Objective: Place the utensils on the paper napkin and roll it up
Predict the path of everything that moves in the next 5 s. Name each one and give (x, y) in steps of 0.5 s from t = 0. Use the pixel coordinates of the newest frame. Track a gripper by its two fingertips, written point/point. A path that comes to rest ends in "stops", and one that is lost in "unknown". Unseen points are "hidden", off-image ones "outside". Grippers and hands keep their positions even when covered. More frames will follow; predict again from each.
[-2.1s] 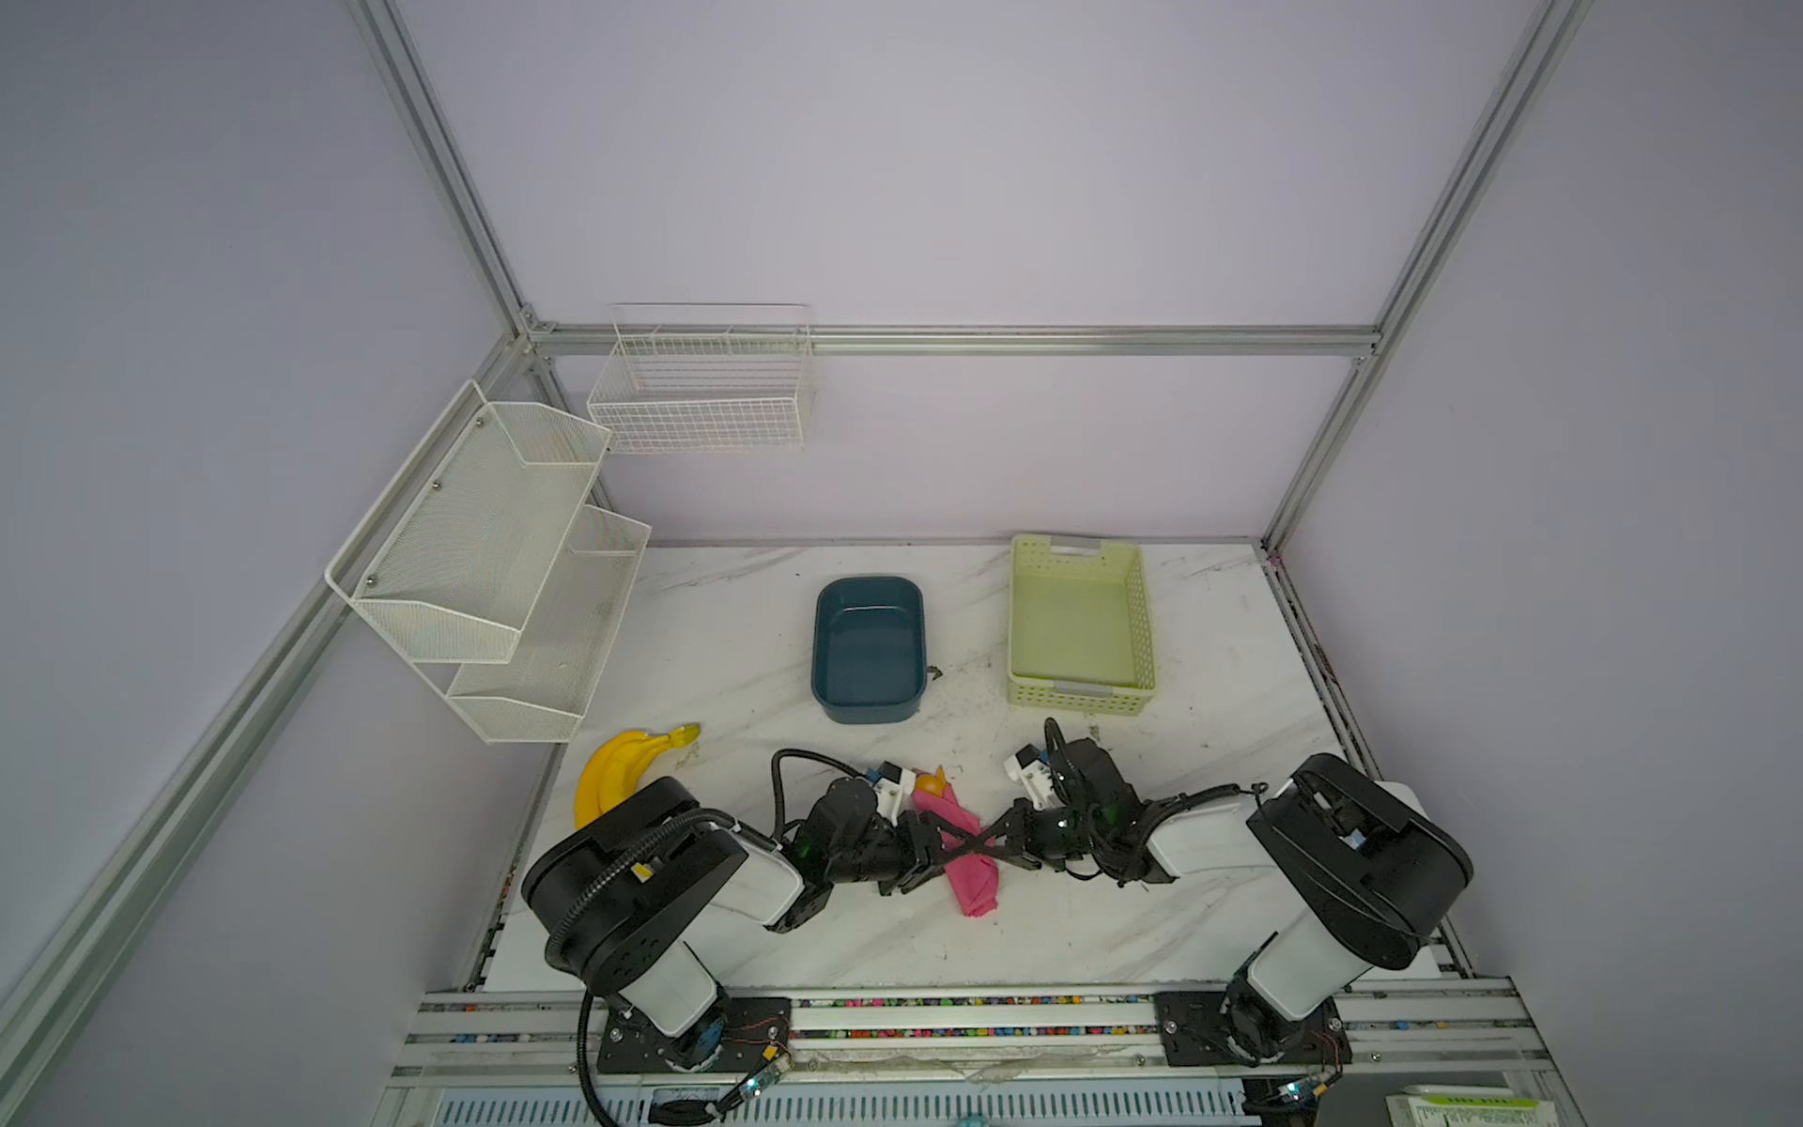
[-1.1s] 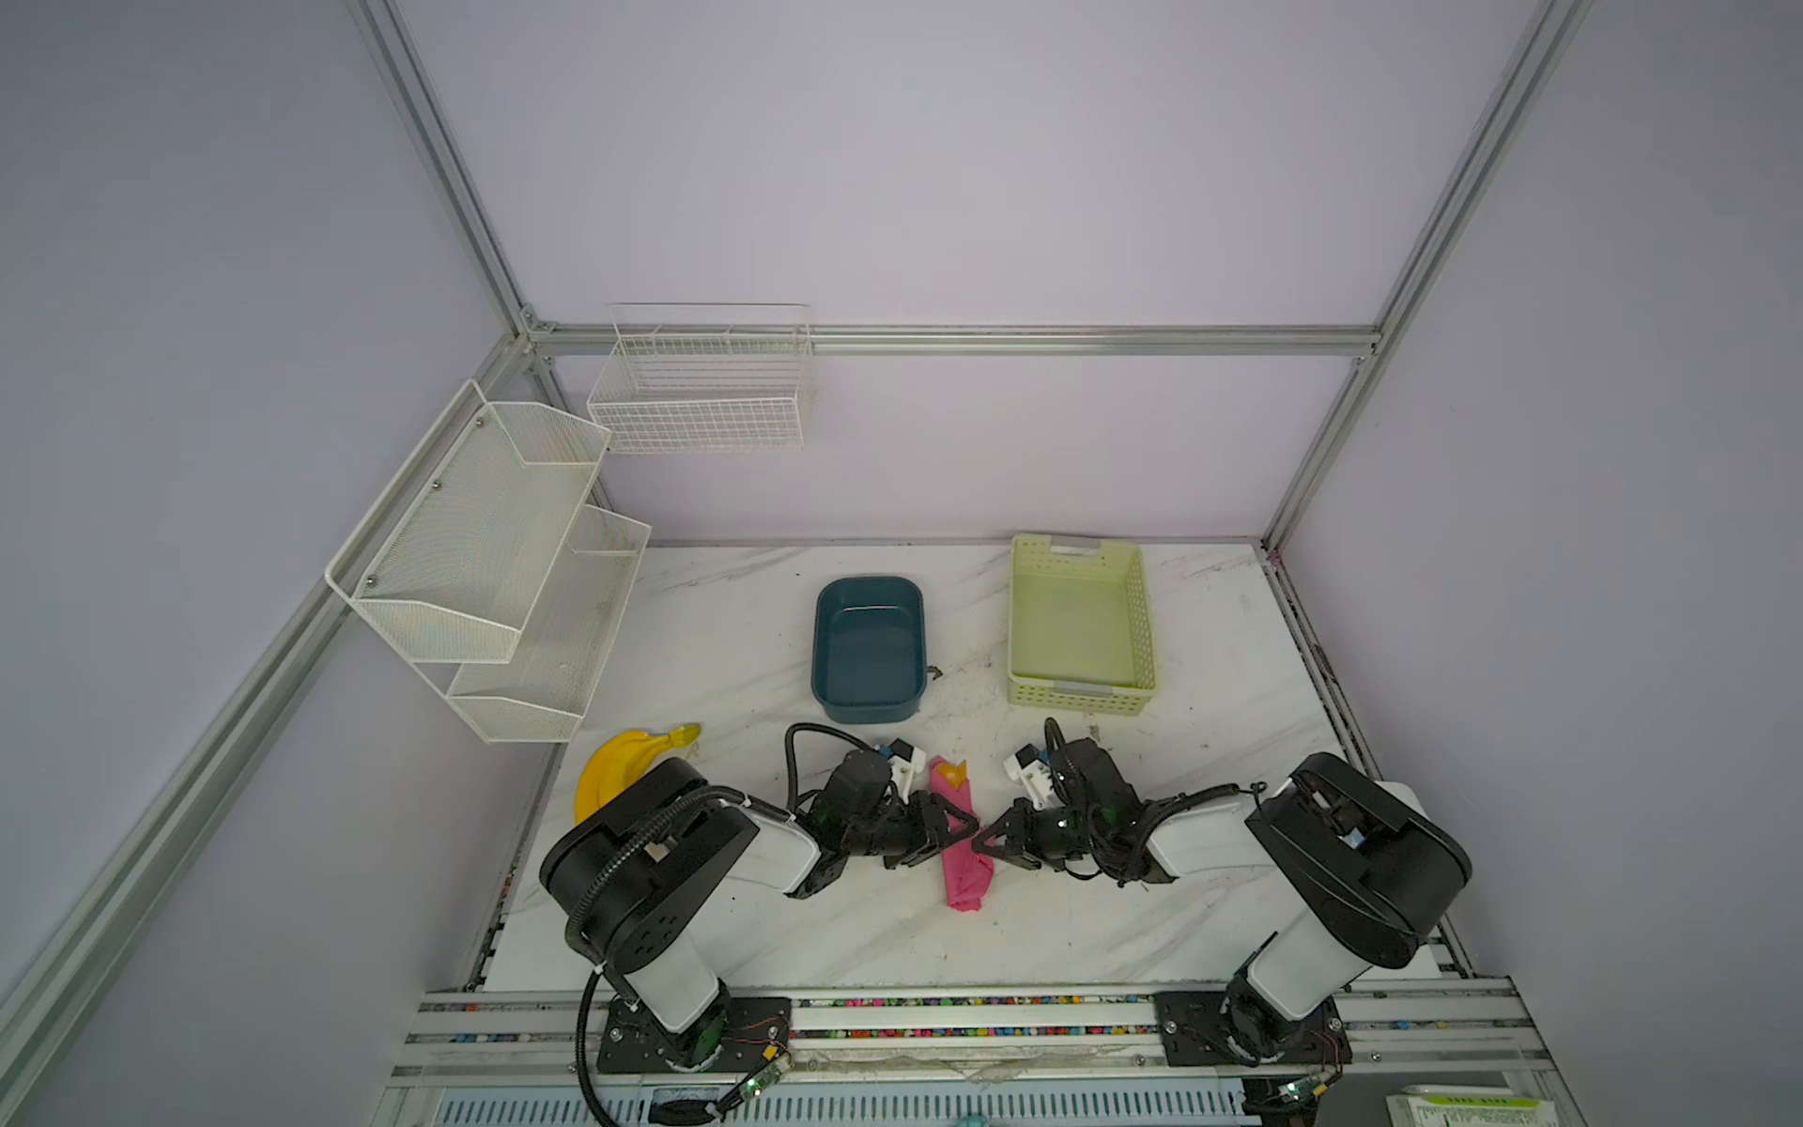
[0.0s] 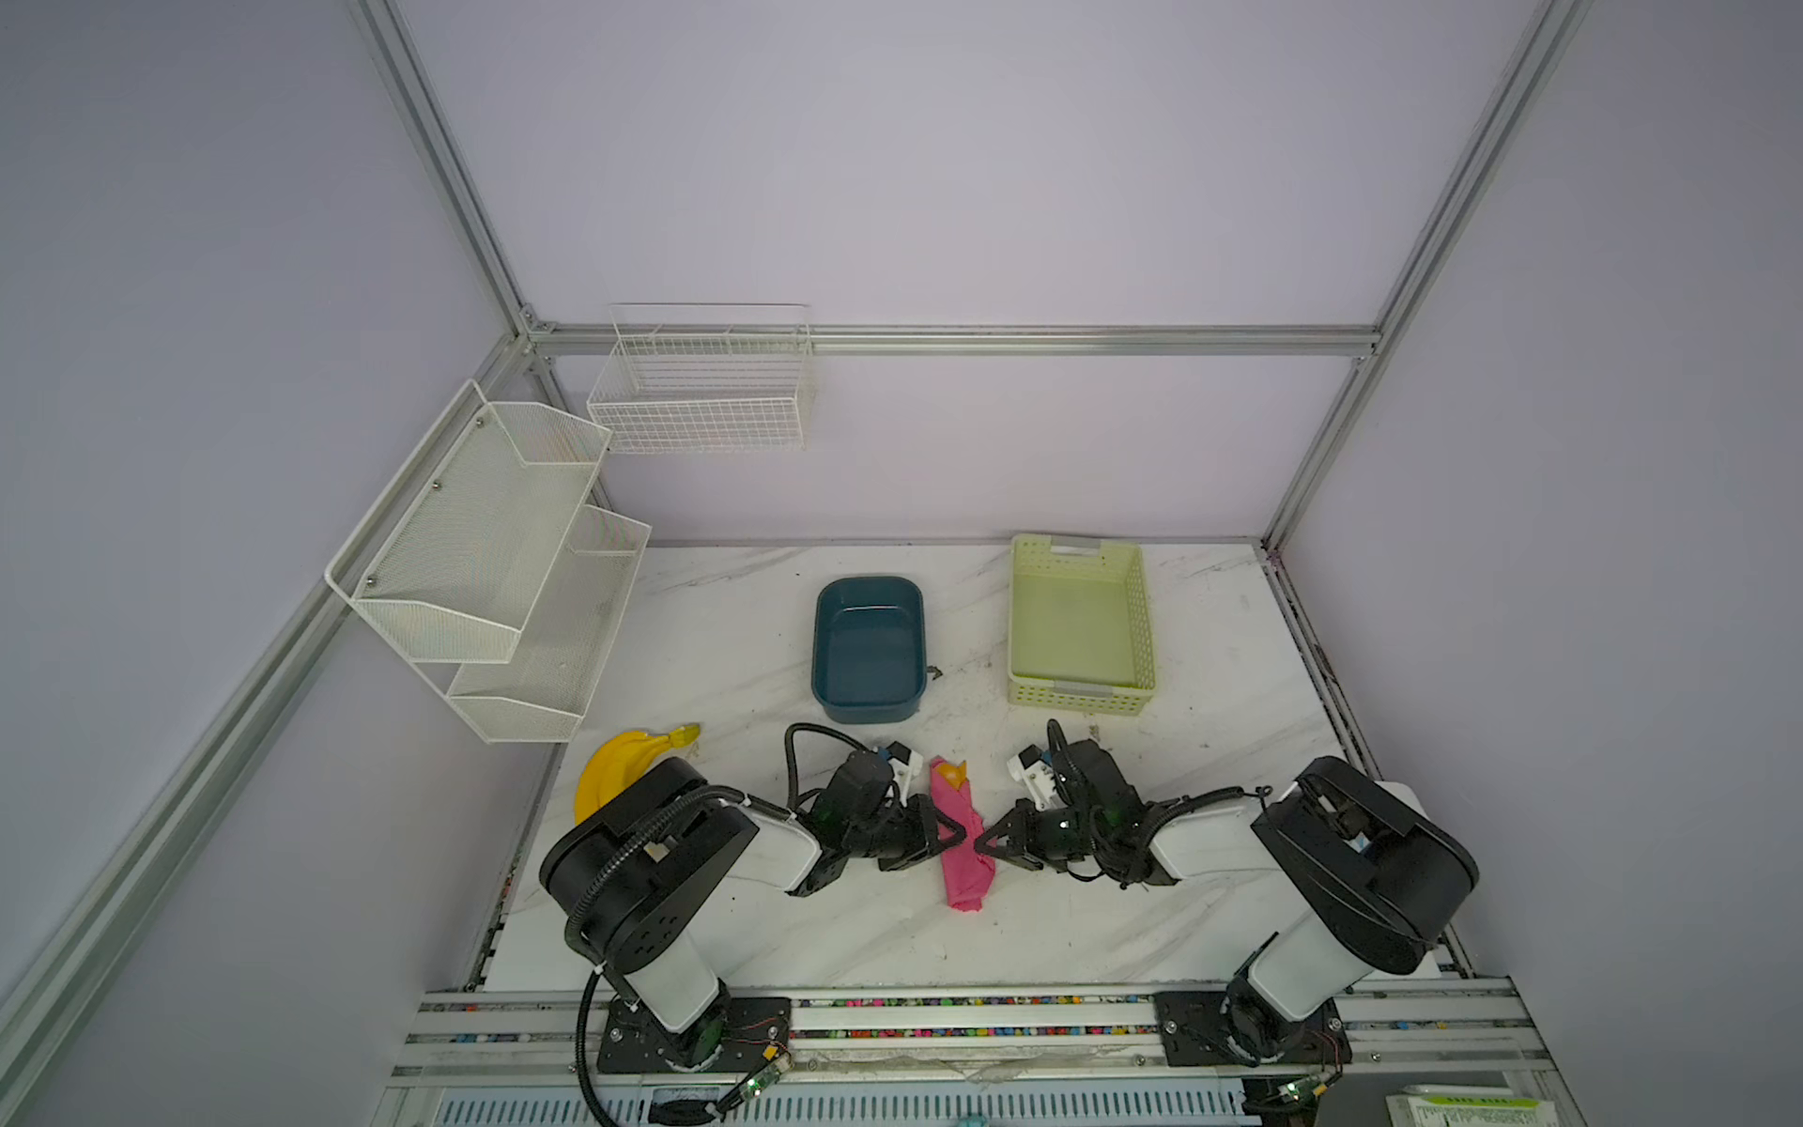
pink napkin roll with utensils: (961, 837) (951, 819) (958, 756) (967, 690) (968, 661) (967, 650) (966, 648) (966, 648) (966, 651) (964, 662) (958, 663)
robot's left gripper: (957, 838)/(962, 836) (940, 835)/(943, 833) (950, 743)/(953, 743) (965, 687)/(967, 691) (972, 656)/(973, 660) (967, 648)/(969, 651) (967, 649)/(969, 652) (967, 649)/(969, 653) (963, 643)/(973, 661) (983, 654)/(986, 680) (982, 662)/(982, 681)
robot's right gripper: (981, 846)/(982, 846) (996, 836)/(1008, 842) (1015, 716)/(1031, 715) (1019, 691)/(1034, 651) (1005, 735)/(1009, 679) (968, 722)/(974, 689) (973, 706)/(982, 670) (976, 691)/(979, 682) stops

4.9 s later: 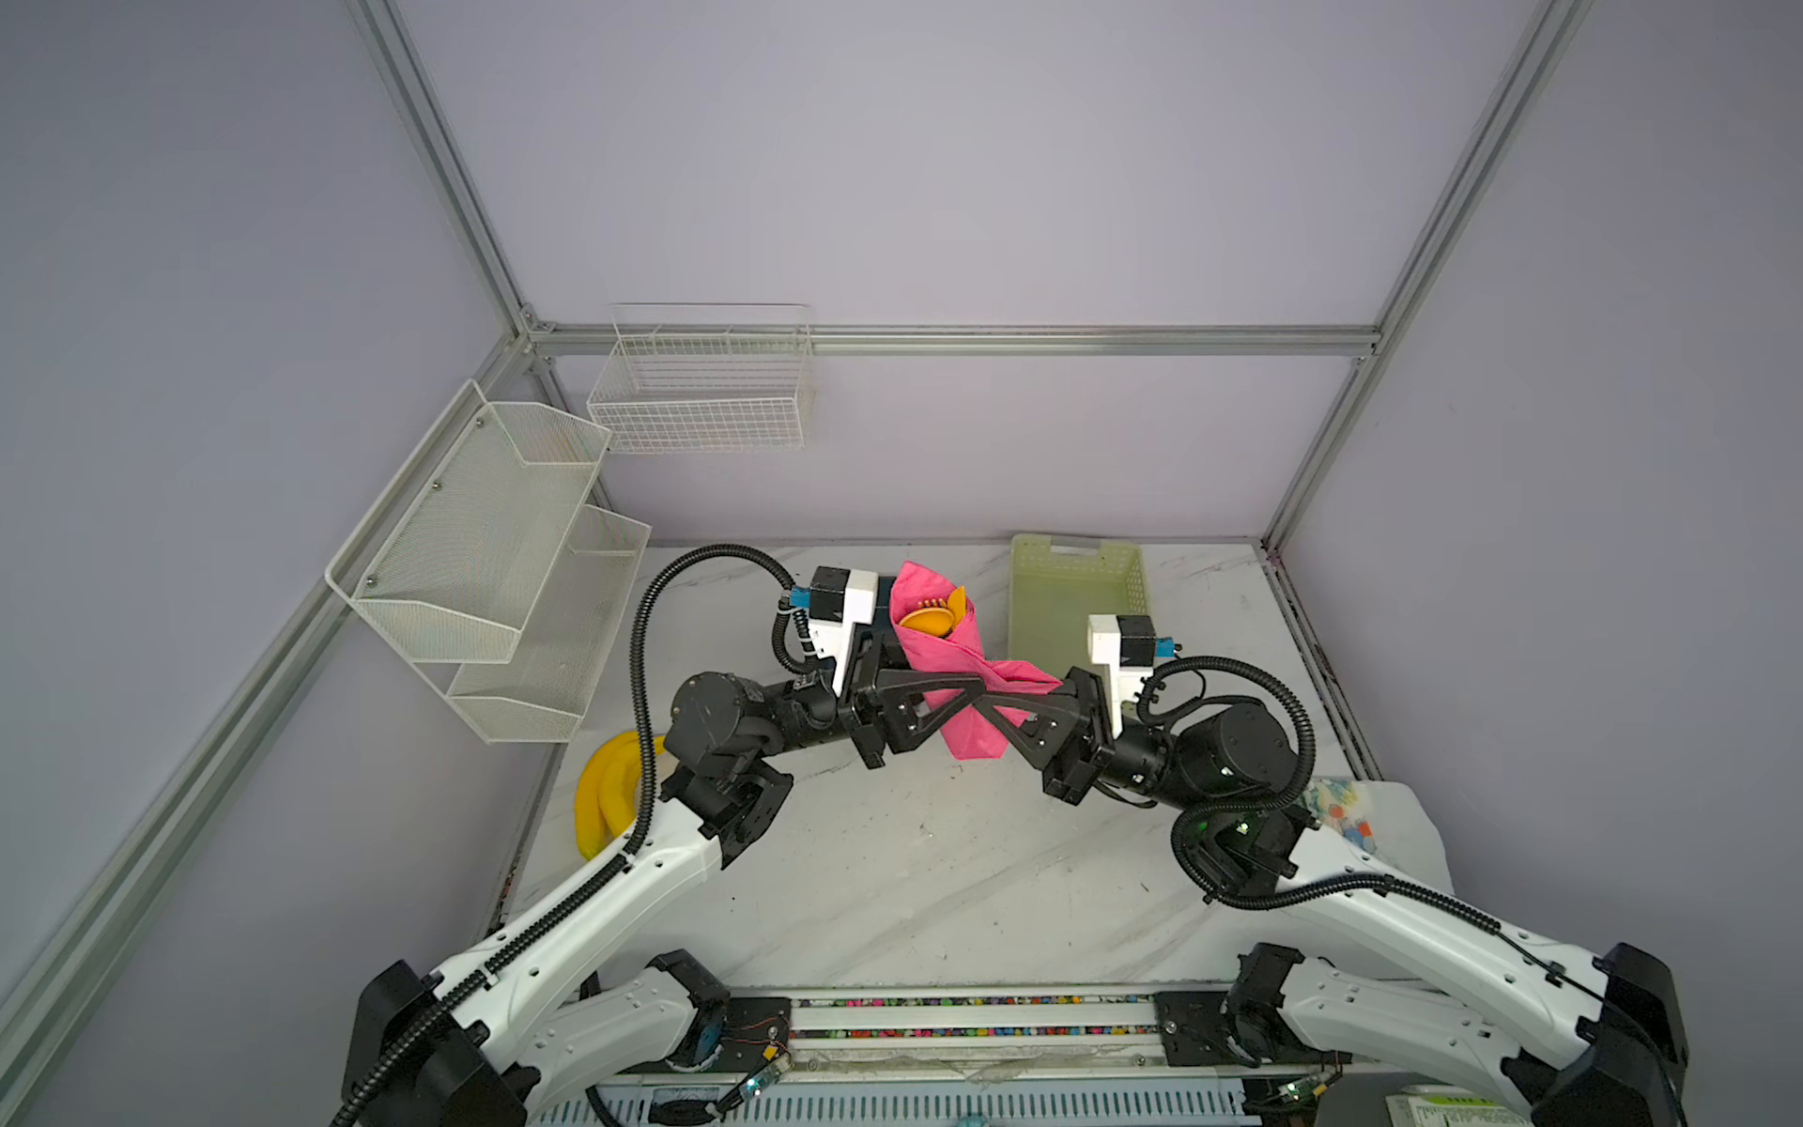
robot's right gripper: (978, 695)/(979, 693) (979, 702)/(980, 697) (1000, 685)/(1001, 680) (1015, 680)/(1016, 678) (1018, 678)/(1019, 677) (1018, 673)/(1022, 665) (1020, 680)/(1023, 674) (978, 707)/(985, 695) (979, 707)/(987, 692) (1001, 697)/(1007, 687) (993, 700)/(994, 698)

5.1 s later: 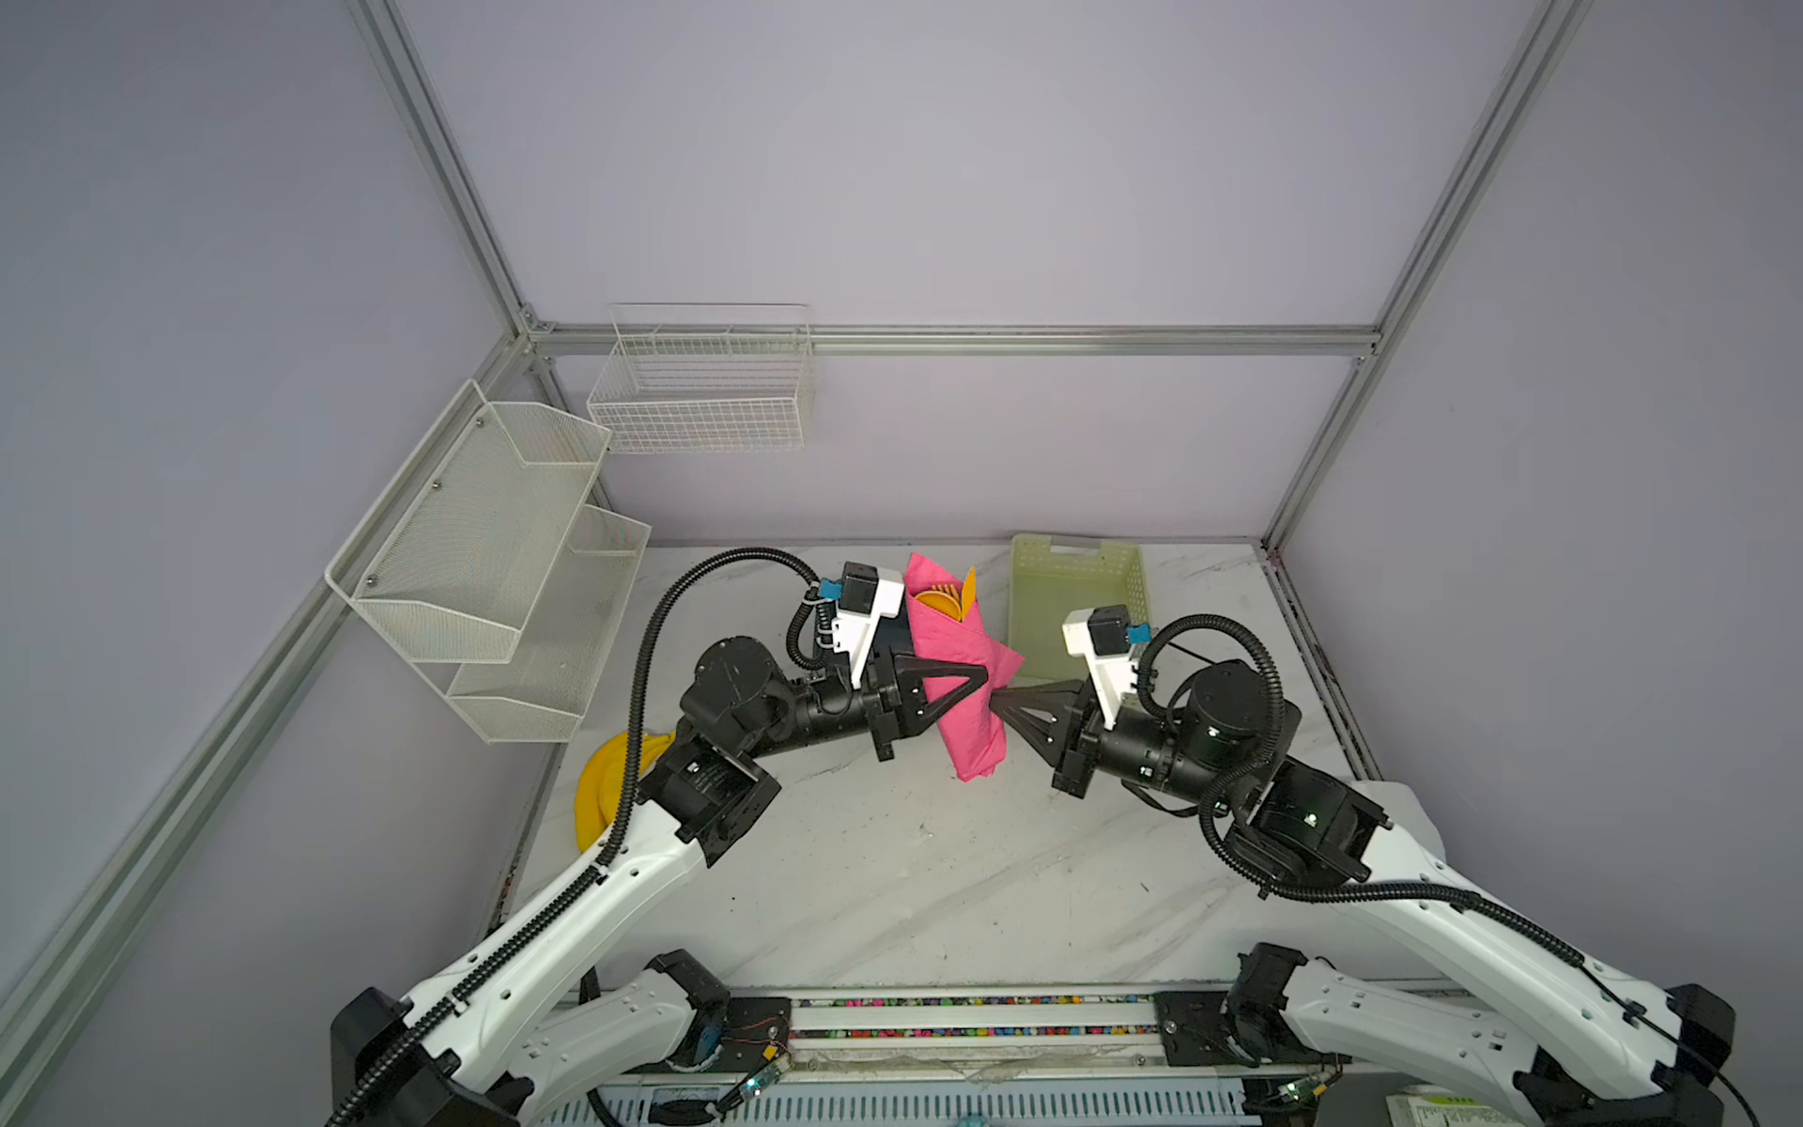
robot's left gripper: (983, 669)/(984, 672) (984, 666)/(985, 669) (982, 667)/(983, 670) (981, 670)/(982, 673) (988, 677)/(989, 680) (988, 676)/(990, 679) (990, 674)/(991, 676) (995, 675)/(996, 678) (1003, 685)/(1003, 688) (977, 670)/(984, 703) (995, 665)/(997, 710)
robot's right gripper: (991, 701)/(992, 699) (989, 704)/(990, 703) (1031, 698)/(1032, 697) (991, 716)/(999, 702) (989, 706)/(999, 688) (984, 720)/(997, 699) (976, 728)/(988, 704) (963, 727)/(973, 705) (963, 728)/(966, 721) (985, 720)/(988, 712) (972, 733)/(972, 724)

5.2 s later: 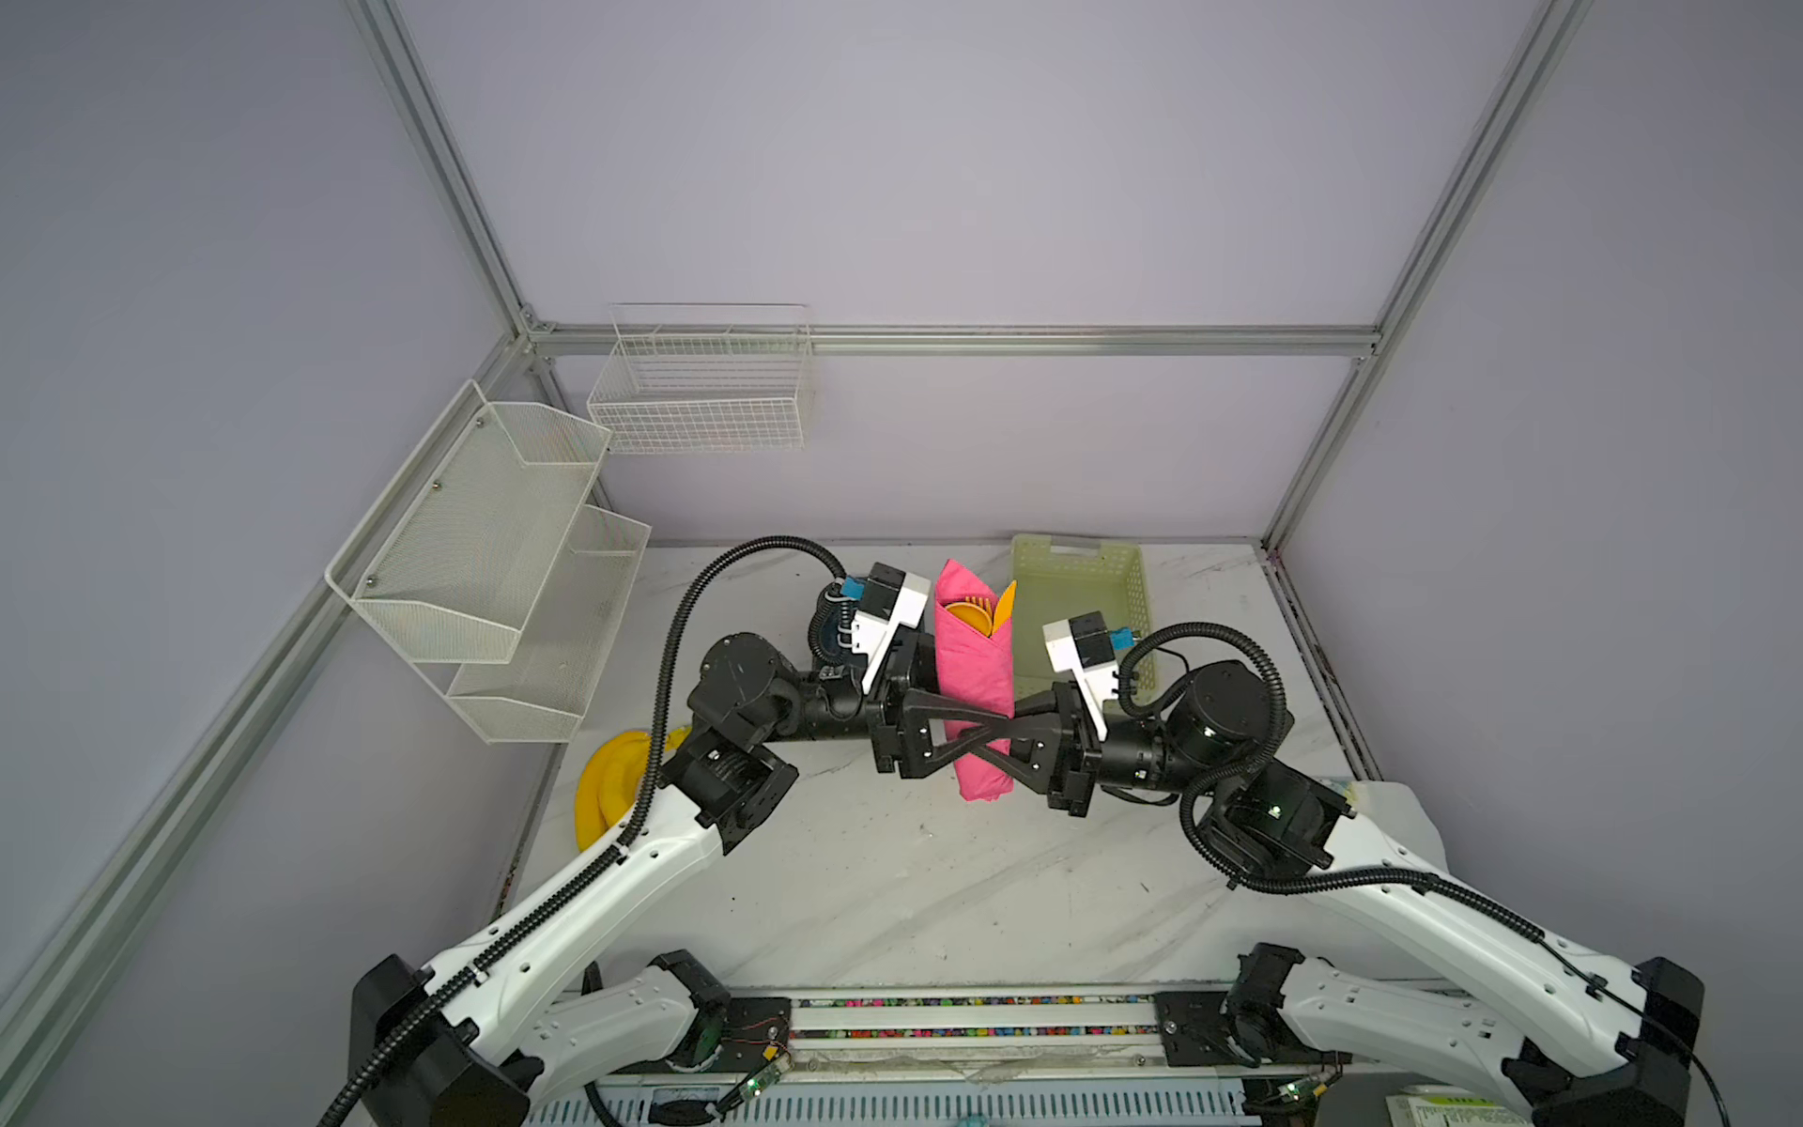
robot's left gripper: (1009, 677)/(1006, 722) (1013, 694)/(1008, 724) (1009, 693)/(1008, 706) (999, 701)/(999, 706) (998, 706)/(998, 710) (999, 710)/(999, 714) (996, 703)/(998, 730) (1008, 711)/(1005, 756) (1008, 731)/(1006, 756) (998, 734)/(999, 740) (994, 724)/(995, 729)
robot's right gripper: (962, 736)/(962, 728) (969, 734)/(970, 725) (982, 728)/(983, 719) (996, 741)/(999, 712) (1002, 725)/(1006, 699) (1000, 698)/(1003, 678) stops

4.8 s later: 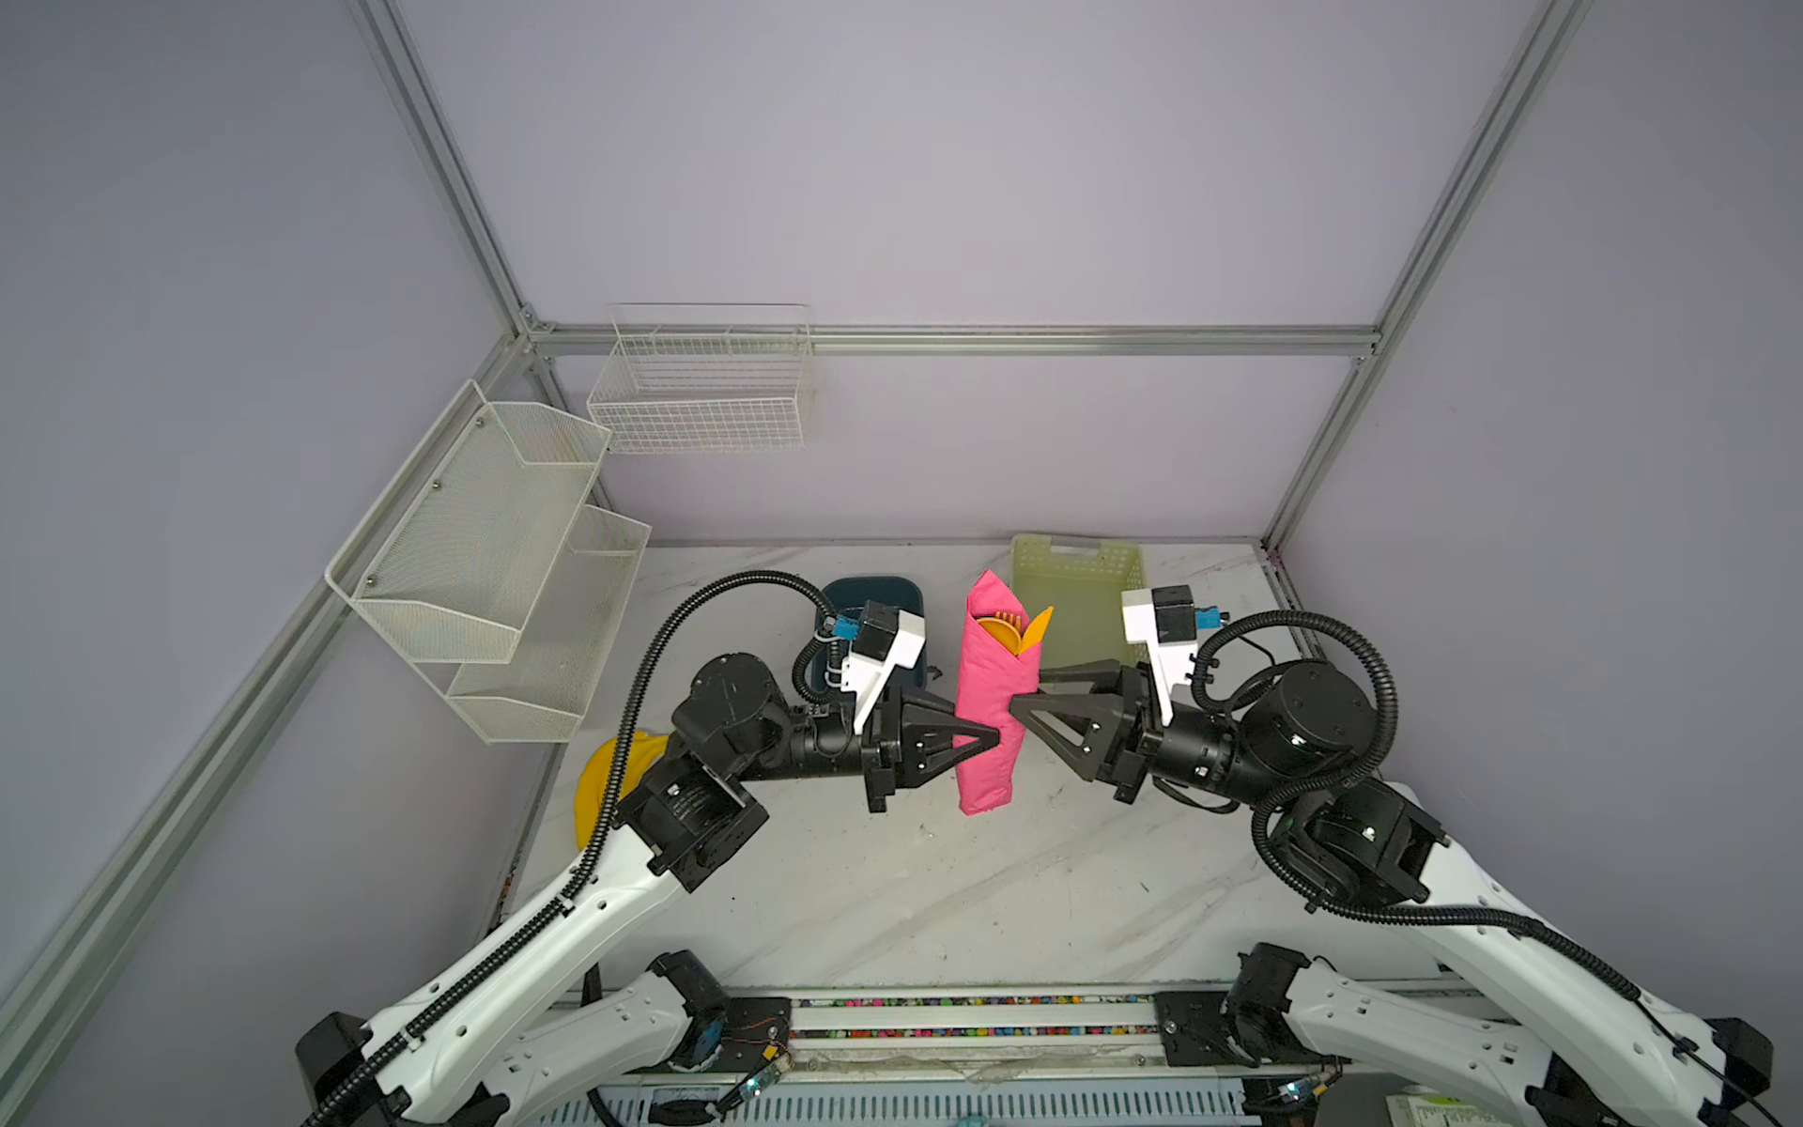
pink napkin roll with utensils: (997, 693) (995, 688) (993, 676) (997, 643) (1014, 589) (1054, 580) (1040, 617) (1035, 625) stops
robot's left gripper: (996, 727)/(996, 732) (992, 722)/(993, 727) (987, 710)/(992, 725) (930, 697)/(946, 718) (866, 692)/(894, 713) (851, 683)/(883, 703) (861, 686)/(894, 707) (868, 691)/(900, 712) stops
robot's right gripper: (1012, 701)/(1016, 679) (1004, 691)/(1009, 679) (1002, 680)/(1003, 676) (999, 647)/(1001, 644) (1023, 582)/(1026, 581) (1059, 570)/(1061, 571) (1048, 601)/(1050, 602) (1039, 618)/(1041, 619) (1046, 626)/(1048, 627) stops

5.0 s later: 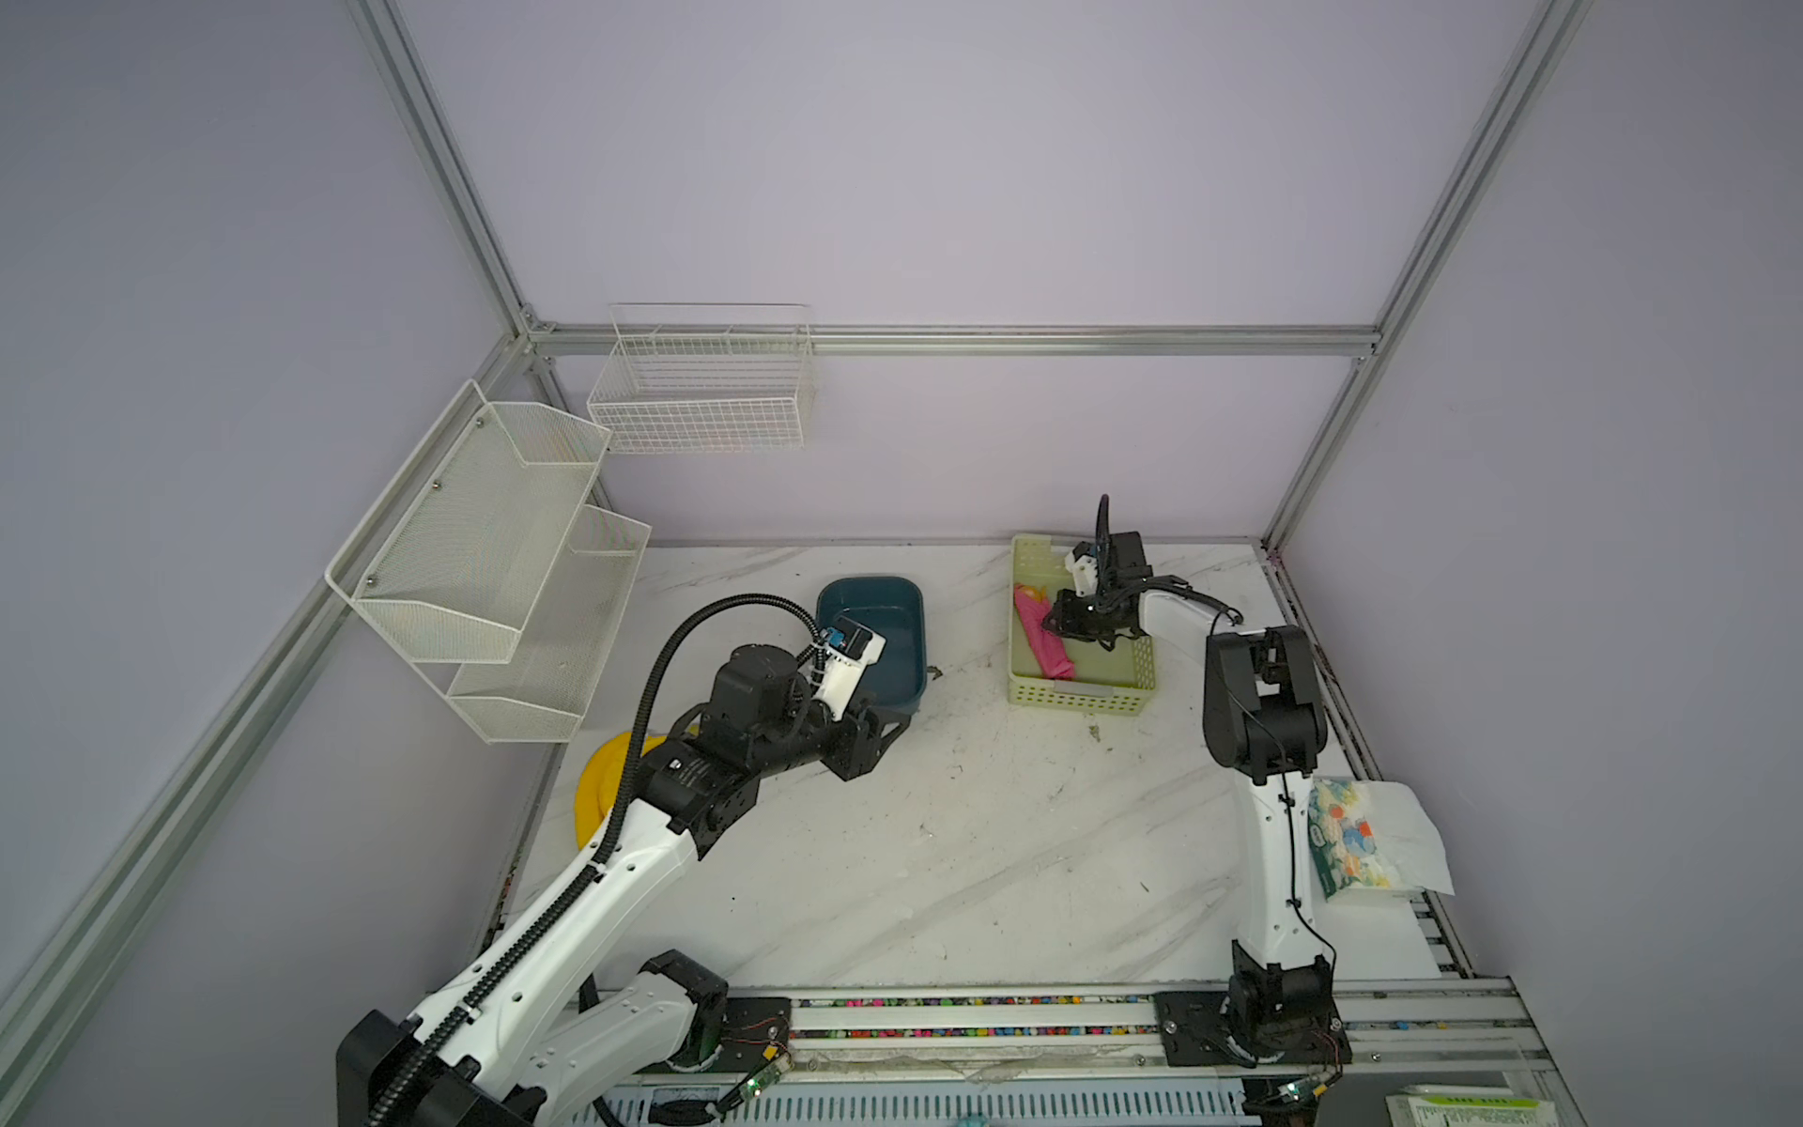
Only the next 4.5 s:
robot's left gripper: (877, 696)/(908, 719) (881, 696)/(912, 719) (880, 693)/(911, 716) (879, 693)/(911, 716) (853, 675)/(913, 712) (787, 661)/(861, 681) (720, 699)/(797, 707) (706, 709)/(776, 712) (693, 703)/(762, 703) (691, 711)/(760, 707)
robot's right gripper: (1045, 624)/(1055, 626) (1045, 618)/(1063, 621) (1047, 618)/(1067, 622) (1048, 620)/(1069, 624) (1044, 594)/(1086, 602) (1073, 579)/(1130, 583) (1154, 632)/(1222, 642) (1162, 662)/(1231, 670) (1144, 646)/(1209, 651) (1146, 642)/(1212, 649)

